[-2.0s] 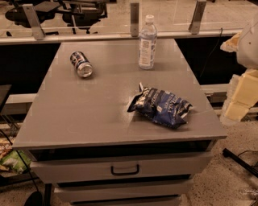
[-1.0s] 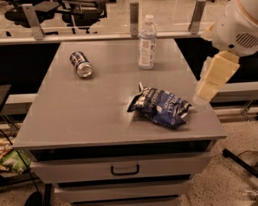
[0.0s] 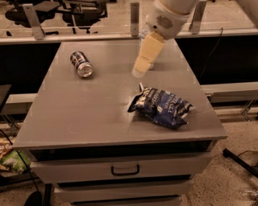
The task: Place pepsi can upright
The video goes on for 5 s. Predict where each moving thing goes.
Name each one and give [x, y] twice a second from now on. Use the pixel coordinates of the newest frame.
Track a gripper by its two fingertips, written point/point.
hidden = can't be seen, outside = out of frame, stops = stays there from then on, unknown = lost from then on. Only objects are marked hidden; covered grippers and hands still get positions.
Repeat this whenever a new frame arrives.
robot gripper: [137, 76]/[155, 30] [116, 74]/[139, 33] [100, 72]/[131, 41] [90, 71]/[123, 42] [82, 68]/[116, 43] [79, 67]/[114, 43] [77, 66]/[114, 43] [69, 62]/[112, 44] [62, 60]/[108, 47] [58, 65]/[105, 53] [59, 67]/[102, 55]

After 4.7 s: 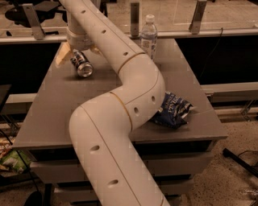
blue pepsi can: [81, 64] [81, 64] [84, 63] [86, 59] [83, 52] [78, 44] [74, 38] [70, 36] [70, 38] [69, 42] [67, 46]
robot gripper: [57, 66]/[104, 54] [61, 67]/[101, 56] [70, 68]/[98, 58] [77, 65]/[95, 58] [75, 59]/[91, 50] [70, 50]/[86, 41] [65, 44]/[81, 34] [61, 42]/[79, 32] [60, 44]/[79, 35] [58, 48]/[80, 41] [56, 52]/[78, 46]

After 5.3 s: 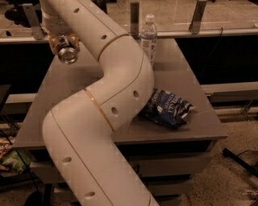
blue pepsi can: [65, 47] [65, 48] [65, 49] [64, 50] [64, 50] [65, 51] [66, 52] [72, 60] [74, 64] [74, 59] [74, 57]
robot gripper: [55, 54]/[77, 49] [55, 54]/[77, 50] [54, 55]/[77, 54] [53, 55]/[76, 56] [53, 55]/[76, 56] [54, 55]/[77, 57] [54, 55]/[78, 57] [60, 62]/[84, 63] [62, 65]/[87, 66] [63, 60]/[87, 61] [63, 58]/[86, 57]

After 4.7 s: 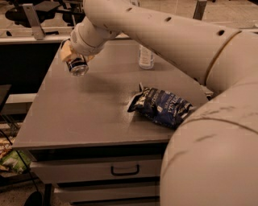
blue pepsi can: [74, 58] [74, 56] [74, 55] [74, 55] [74, 55] [72, 56] [67, 56] [62, 57] [58, 59] [54, 63] [52, 66]
robot gripper: [63, 59]/[87, 59] [63, 57]/[86, 56] [63, 56]/[86, 54] [63, 56]/[85, 53] [63, 57]/[84, 53] [61, 58]/[82, 53] [54, 58]/[77, 53] [48, 58]/[72, 54] [44, 60]/[70, 56] [40, 63]/[67, 59] [38, 67]/[64, 62]

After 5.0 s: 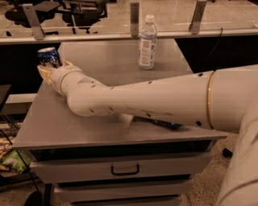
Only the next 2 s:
blue pepsi can: [52, 66] [52, 68] [49, 69] [52, 68] [69, 63]
robot gripper: [38, 67]/[64, 62] [38, 69]/[64, 63] [35, 70]/[62, 64] [28, 73]/[64, 63] [17, 79]/[78, 61]

